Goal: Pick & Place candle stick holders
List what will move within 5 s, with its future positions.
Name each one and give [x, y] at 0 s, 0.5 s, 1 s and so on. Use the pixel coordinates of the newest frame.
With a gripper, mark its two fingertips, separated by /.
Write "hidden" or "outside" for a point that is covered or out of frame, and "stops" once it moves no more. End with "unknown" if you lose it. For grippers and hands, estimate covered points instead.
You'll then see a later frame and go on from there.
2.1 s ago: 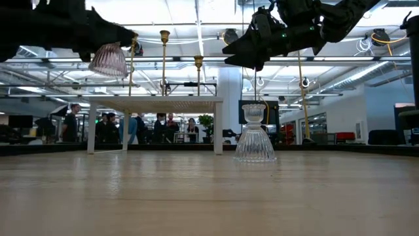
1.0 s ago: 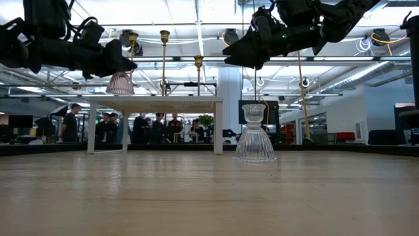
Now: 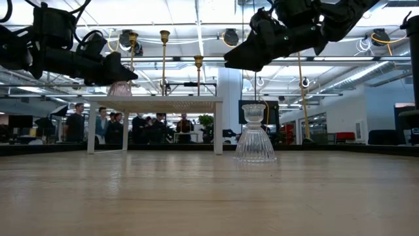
clear glass candlestick holder: [254, 134] [254, 134] [254, 134] [254, 134] [254, 134] [254, 134] [253, 134] [251, 130] [221, 95] [175, 58] [165, 59]
robot's left gripper: [130, 80]/[138, 77] [128, 71]/[138, 68] [124, 56]/[133, 51] [129, 44]/[125, 36] [120, 38]/[101, 23] [118, 39]/[97, 24] [119, 42]/[100, 27] [119, 42]/[100, 28] [119, 44]/[100, 30] [113, 37]/[88, 23] [110, 31]/[83, 16]
robot's right gripper: [226, 57]/[227, 64] [230, 53]/[226, 63] [237, 45]/[229, 58] [260, 56]/[250, 66] [260, 95]/[254, 102] [255, 115]/[252, 122] [244, 134]/[242, 136] [234, 120]/[235, 122] [208, 79]/[209, 84] [163, 43]/[166, 47] [157, 53]/[161, 55]

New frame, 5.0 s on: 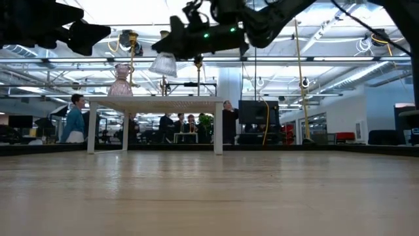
clear glass candlestick holder: [165, 59] [159, 81] [161, 81] stops
robot's left gripper: [110, 31]/[83, 16] [110, 31]/[83, 16] [110, 32]/[83, 18] [110, 32]/[83, 18] [110, 33]/[83, 18] [110, 34]/[83, 20] [112, 24]/[89, 8] [117, 29]/[101, 14] [117, 23]/[101, 6] [116, 18]/outside [116, 18]/outside
robot's right gripper: [157, 53]/[161, 55] [153, 76]/[158, 78] [155, 79]/[163, 82] [154, 72]/[163, 76] [158, 49]/[166, 53] [200, 10]/[200, 19] outside/[288, 19] outside/[391, 21] outside outside outside

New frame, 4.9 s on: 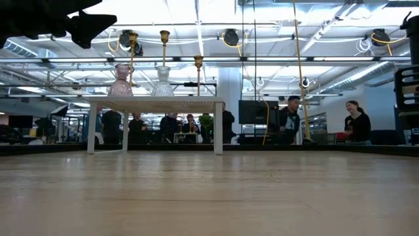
green glass candlestick holder: hidden [417, 134] [323, 115] [260, 78] [228, 67] [217, 73] [207, 79] [202, 81] stops
robot's left gripper: [116, 18]/outside [116, 18]/[101, 0] [116, 18]/[101, 1] [117, 20]/[102, 5] [117, 24]/[102, 11] [117, 26]/[101, 14] [117, 26]/[101, 14] [117, 26]/[101, 14] [117, 26]/[101, 14] [116, 20]/[102, 9] [116, 7]/[112, 2]
robot's right gripper: outside outside [308, 89]/[301, 93] [245, 60]/[247, 65] [200, 52]/[205, 55] [191, 74]/[196, 77] [192, 76]/[198, 78] [192, 70]/[197, 74] [190, 63]/[197, 67] [197, 33]/[200, 40] [247, 16]/[246, 18]

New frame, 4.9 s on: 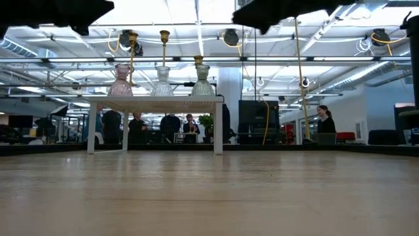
robot's left gripper: [114, 6]/outside [112, 4]/[112, 3] [96, 26]/[96, 26] [97, 44]/[97, 44] [100, 57]/[100, 56] [95, 46]/[95, 46] [101, 54]/[101, 54] [100, 57]/[100, 57] [95, 54]/[95, 54] stops
robot's right gripper: [235, 16]/[234, 20] [281, 17]/[281, 17] [295, 32]/[295, 32] [307, 40]/[307, 40] [313, 45]/[313, 45] [313, 45]/[313, 45] [313, 45]/[313, 45] [313, 53]/[313, 53] [314, 56]/[314, 56] stops

